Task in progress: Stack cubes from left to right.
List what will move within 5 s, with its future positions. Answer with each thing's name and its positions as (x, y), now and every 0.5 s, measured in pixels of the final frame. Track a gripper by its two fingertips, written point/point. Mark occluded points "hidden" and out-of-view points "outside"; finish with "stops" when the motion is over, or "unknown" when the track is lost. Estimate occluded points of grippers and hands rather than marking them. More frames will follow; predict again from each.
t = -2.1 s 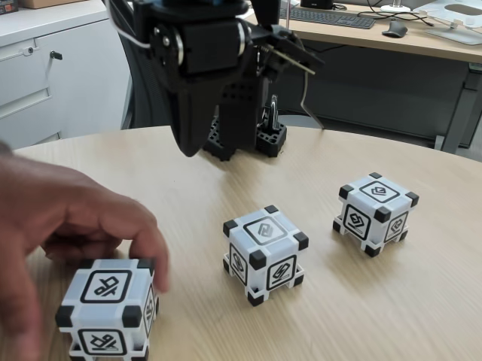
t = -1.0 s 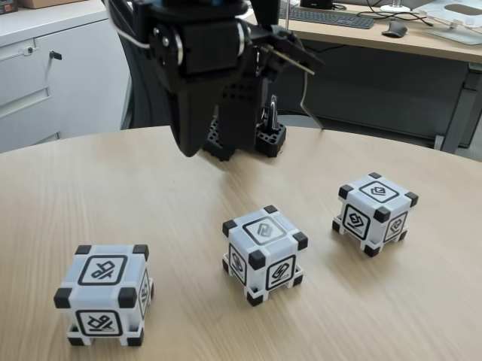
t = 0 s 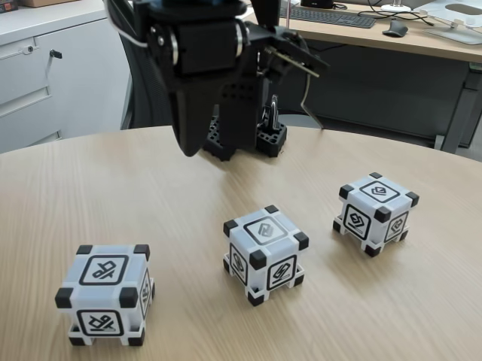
gripper: (191, 158)/(191, 158) (222, 161)/(222, 162) (323, 159)/(323, 159) (362, 151)/(362, 151) (365, 153)/(402, 172) (358, 151)/(430, 201) (335, 167)/(389, 234) (371, 179)/(443, 238) (379, 174)/(443, 233) (376, 174)/(430, 235) (375, 173)/(434, 236)

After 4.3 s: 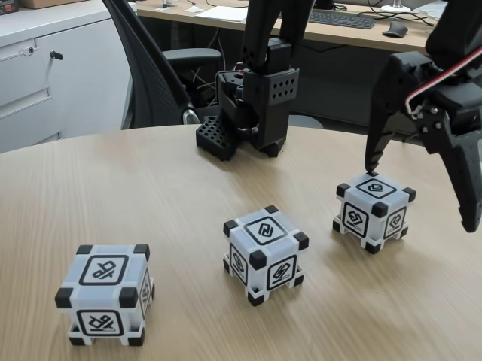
white cube with black corners: (374, 211) (375, 212) (376, 213) (377, 214) (377, 214) (377, 214) (377, 214) (372, 210) (381, 197) (402, 176) (366, 171)
gripper: (376, 174)/(433, 235) (375, 174)/(432, 236) (381, 168)/(445, 229) (364, 156)/(420, 218) (347, 165)/(401, 231) (330, 180)/(368, 250) (334, 189)/(372, 252) (341, 201)/(363, 231) (351, 198)/(375, 227) (373, 174)/(405, 198) (340, 168)/(367, 192)

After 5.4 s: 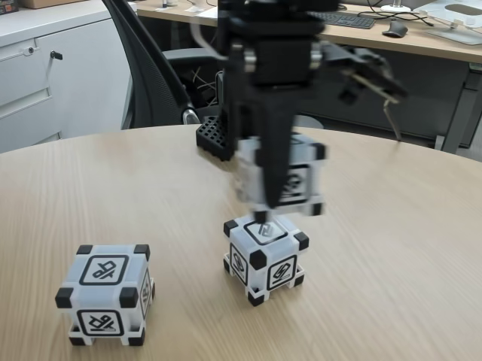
white cube with black corners: (280, 176) (194, 172) (145, 162) (111, 175) (80, 192) (66, 218) (70, 216) (75, 220) (81, 232) (87, 243) (95, 244)
gripper: (256, 176)/(267, 203) (181, 170)/(174, 196) (139, 164)/(120, 187) (103, 172)/(75, 198) (87, 186)/(54, 213) (60, 218)/(19, 248) (60, 219)/(15, 249) (81, 208)/(41, 238) (88, 220)/(51, 253) (99, 227)/(65, 266) (99, 224)/(39, 295)

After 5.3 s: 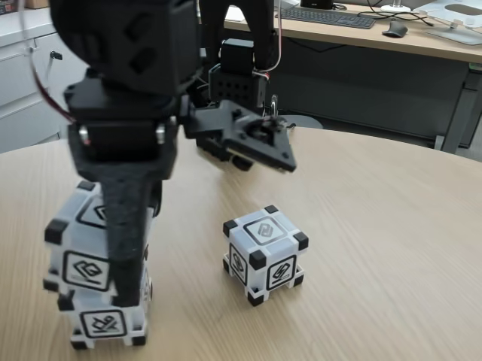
white cube with black corners: (100, 241) (93, 254) stops
white cube with black corners: (265, 253) (265, 253) (265, 253) (265, 253) (265, 253) (265, 253) (265, 253) (265, 253) (264, 252) (266, 236) (271, 196)
gripper: (154, 221)/(130, 299) (180, 202)/(174, 281) (221, 206)/(243, 286) (245, 205)/(277, 283) (251, 201)/(281, 276) (255, 208)/(289, 282) (252, 219)/(283, 292) (252, 226)/(277, 290) (252, 235)/(267, 271) (253, 231)/(268, 266) (261, 179)/(274, 203)

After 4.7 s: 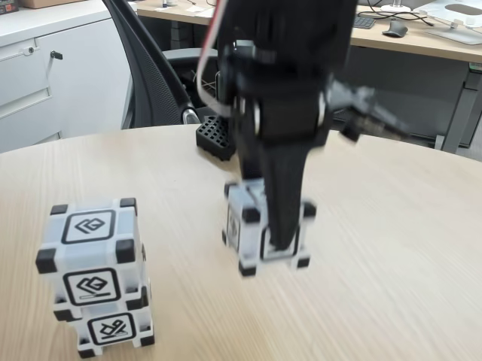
white cube with black corners: (268, 225) (273, 177) (269, 138) (226, 135) (183, 132) (135, 102) (95, 87) (81, 114) (79, 124) (71, 126) (63, 128)
gripper: (257, 213)/(270, 245) (263, 158)/(277, 175) (264, 144)/(277, 157) (265, 144)/(276, 157) (206, 141)/(203, 154) (150, 133)/(135, 144) (121, 105)/(97, 102) (108, 129)/(78, 135) (101, 127)/(71, 133) (86, 128)/(48, 131) (90, 142)/(43, 149)

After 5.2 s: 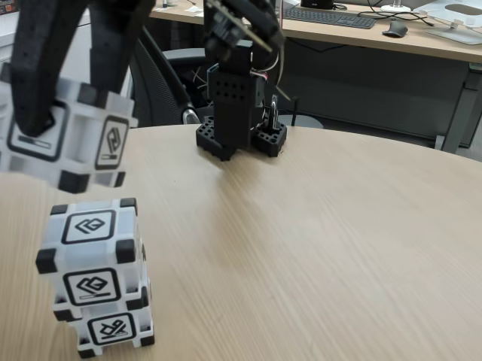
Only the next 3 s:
white cube with black corners: (59, 129) (55, 156) (50, 184) (61, 192) stops
gripper: (98, 141)/(52, 149) (104, 161)/(60, 176) (103, 161)/(61, 177) (105, 158)/(35, 188) (106, 157)/(32, 190) (213, 160)/(201, 210) (281, 157)/(282, 158)

